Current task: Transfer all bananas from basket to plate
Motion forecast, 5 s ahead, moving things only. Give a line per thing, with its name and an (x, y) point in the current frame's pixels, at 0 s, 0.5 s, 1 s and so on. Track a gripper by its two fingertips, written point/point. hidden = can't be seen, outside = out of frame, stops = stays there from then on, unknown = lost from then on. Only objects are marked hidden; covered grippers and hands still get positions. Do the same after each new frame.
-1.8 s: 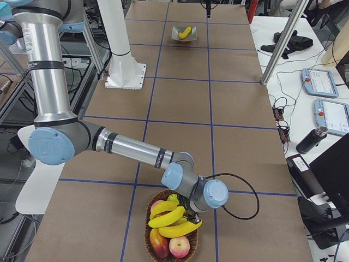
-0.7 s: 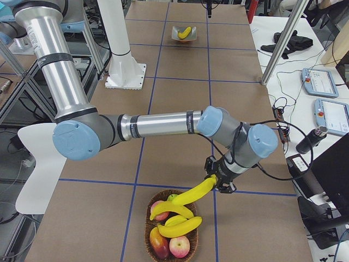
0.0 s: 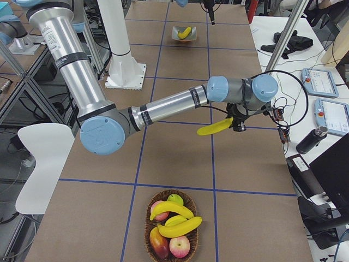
yellow banana: (216, 127) hidden hidden hidden hidden (188, 63) (187, 63) (187, 62) (186, 62) (185, 60) (185, 58)
robot's left gripper: (210, 18)/(212, 24) (205, 32)/(208, 34) (197, 39)/(202, 37) (189, 43)/(195, 39) (183, 45)/(187, 39) (176, 48)/(180, 41) (171, 53)/(174, 46) (176, 57)/(178, 49) (179, 61)/(180, 52) stops
robot's right gripper: (227, 119)/(230, 127) (224, 93)/(225, 100) (217, 78)/(217, 86) (212, 70)/(213, 77) (208, 63)/(209, 70) (201, 57)/(202, 64) (197, 55)/(199, 62) (196, 55)/(198, 62) (197, 55)/(199, 62) (196, 53)/(198, 60) (195, 50)/(197, 58)

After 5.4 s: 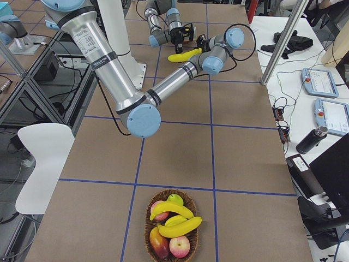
yellow banana: (184, 56) (184, 56) (184, 56) (184, 56) (184, 57) (189, 55) (202, 50) (216, 44) (215, 35) (211, 27) (205, 29)
robot's left gripper: (180, 63)/(180, 53) (178, 64)/(179, 54) (176, 65)/(176, 56) (175, 64)/(175, 58) (175, 63)/(175, 59) (176, 63)/(177, 59) (190, 63)/(191, 60) (208, 53)/(209, 51) (211, 39)/(212, 40) (201, 33)/(202, 34) (193, 33)/(195, 35)
robot's right gripper: (195, 49)/(197, 56) (195, 48)/(197, 55) (195, 48)/(197, 55) (196, 49)/(197, 56) (196, 45)/(199, 60) (201, 46)/(204, 62) (222, 54)/(224, 70) (237, 83)/(239, 97) (233, 106)/(238, 119) (227, 108)/(233, 121) (226, 108)/(231, 121)

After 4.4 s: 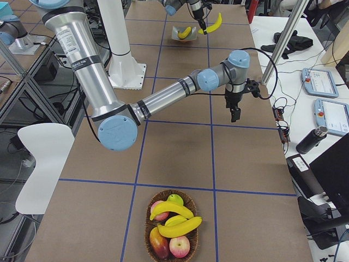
yellow banana: (212, 27) (206, 29) (201, 31) (195, 33) (190, 34) (187, 35) (185, 35) stops
robot's left gripper: (204, 33)/(205, 35) (195, 33)/(196, 35) (189, 35)/(190, 37) (183, 37)/(185, 39) (178, 36)/(179, 38) (176, 36)/(177, 38) (174, 35)/(175, 37) (175, 33)/(176, 37) (181, 26)/(182, 31) (195, 17)/(197, 23) (198, 17)/(200, 23)
robot's right gripper: (228, 108)/(233, 121) (226, 108)/(231, 121) (226, 108)/(231, 121) (226, 108)/(231, 121) (226, 108)/(231, 121) (226, 108)/(231, 121) (227, 107)/(231, 120) (226, 107)/(231, 120) (223, 114)/(228, 127) (213, 141)/(220, 157) (189, 171)/(196, 190)

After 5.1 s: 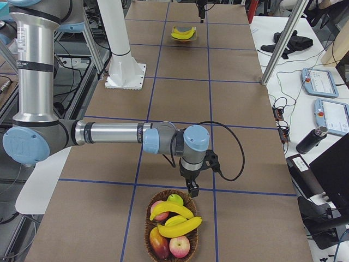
curved yellow banana: (171, 208) (171, 208) (171, 208) (171, 208) (171, 208) (171, 208) (172, 208) (174, 208) (175, 208) (187, 198) (212, 166)
robot's right gripper: (184, 175)/(191, 193) (166, 187)/(173, 206) (164, 190)/(171, 208) (162, 197)/(170, 215) (165, 199)/(173, 217) (165, 198)/(173, 216) (164, 197)/(172, 215) (164, 199)/(170, 214) (168, 201)/(172, 211) (174, 196)/(178, 206) (205, 165)/(211, 174)

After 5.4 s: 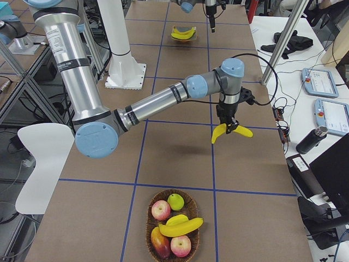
curved yellow banana: (231, 130) (224, 107) (216, 83) (208, 68) (198, 61) (189, 55) (188, 54) stops
robot's left gripper: (210, 28)/(211, 32) (220, 30)/(222, 34) (223, 31)/(227, 32) (218, 39)/(223, 37) (212, 42)/(218, 39) (204, 48)/(210, 45) (196, 53)/(201, 51) (192, 55)/(196, 53) (192, 56)/(195, 54) stops
robot's right gripper: (222, 129)/(227, 135) (221, 95)/(224, 101) (210, 74)/(212, 80) (197, 58)/(199, 64) (185, 54)/(188, 59) (183, 52)/(185, 57) (183, 51)/(185, 56) (182, 51)/(185, 56) stops

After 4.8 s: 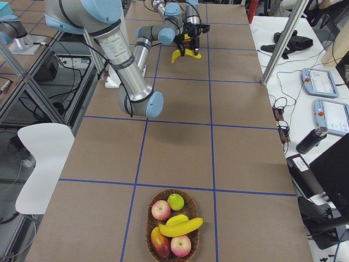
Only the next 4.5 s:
curved yellow banana: (186, 54) (186, 54) (185, 54) (186, 52) (191, 45) (194, 40) hidden hidden hidden (203, 11)
robot's left gripper: (192, 57)/(195, 56) (192, 58)/(194, 57) (191, 58)/(193, 57) (191, 57)/(193, 57) (198, 51)/(200, 51) (197, 41)/(200, 41) (191, 35)/(194, 35) (193, 25)/(195, 24) (199, 21)/(202, 21) (207, 14)/(209, 15)
robot's right gripper: (180, 51)/(182, 56) (180, 51)/(182, 56) (179, 50)/(182, 56) (178, 48)/(182, 58) (183, 52)/(187, 62) (190, 57)/(193, 68) (191, 60)/(193, 71) stops

